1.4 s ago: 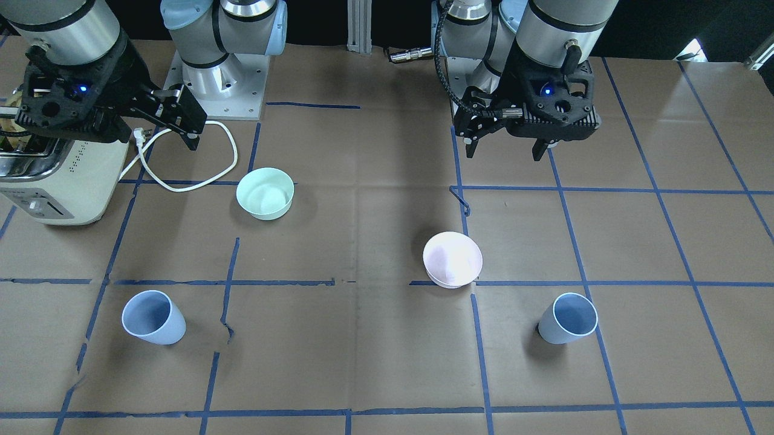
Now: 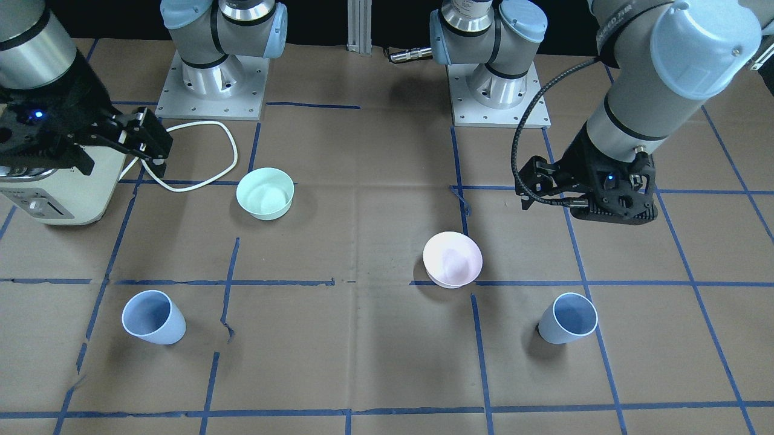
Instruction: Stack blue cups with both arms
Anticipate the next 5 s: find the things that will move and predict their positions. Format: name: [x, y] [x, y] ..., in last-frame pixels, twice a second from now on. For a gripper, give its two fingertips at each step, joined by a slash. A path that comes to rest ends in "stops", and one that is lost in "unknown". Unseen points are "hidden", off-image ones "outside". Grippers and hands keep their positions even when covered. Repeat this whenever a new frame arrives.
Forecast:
blue cup: [567, 318] [567, 318] [567, 318] [567, 318] [567, 318] [515, 326] [446, 336] [398, 338] [361, 335] [355, 338] [354, 338]
blue cup: [154, 317] [154, 317] [154, 317] [154, 317] [154, 317] [154, 314] [156, 310] [140, 293] [115, 270] [112, 246] [119, 254]
robot's left gripper: [581, 211]/[525, 205] [584, 265]/[533, 260] [573, 299]/[526, 296] [571, 317]/[527, 313] [553, 316]/[536, 315] [532, 316]/[530, 316] [441, 327]/[439, 326] [345, 327]/[343, 326] [334, 323]/[331, 322] [339, 324]/[336, 324] [367, 306]/[318, 296]
robot's right gripper: [159, 174]/[92, 171] [87, 231]/[17, 233] [95, 283]/[30, 288] [121, 299]/[65, 302] [141, 302]/[91, 303] [148, 300]/[106, 300] [138, 301]/[128, 301] [121, 305]/[119, 305] [87, 268]/[84, 267] [81, 233]/[78, 232] [87, 241]/[83, 241]

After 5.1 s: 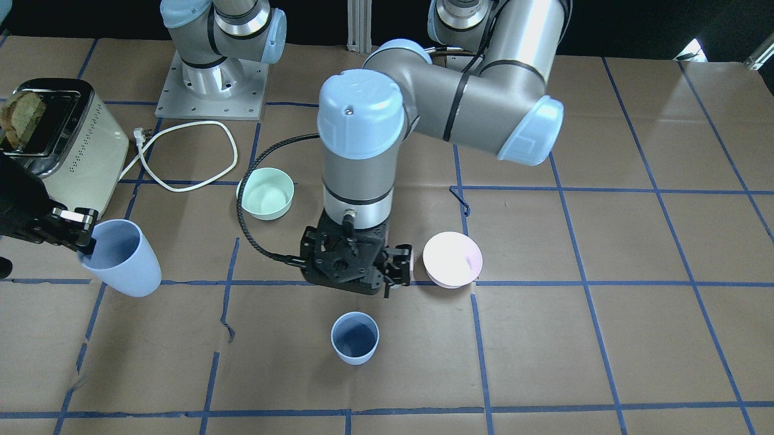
blue cup: [121, 257] [204, 279] [287, 301] [324, 305] [356, 308] [363, 313] [362, 319] [358, 324] stops
robot's left gripper: [384, 293]/[328, 282] [488, 209]/[424, 198] [533, 173]/[470, 166] [537, 152]/[478, 148] stops
robot's right gripper: [93, 247]/[90, 247] [160, 272]/[156, 271] [260, 285]/[257, 285] [328, 288]/[325, 288] [342, 293]/[339, 293] [341, 297]/[338, 297] [341, 302]/[338, 301] [346, 306]/[328, 303] [351, 311]/[298, 303] [293, 279]/[232, 268] [214, 189]/[150, 183]

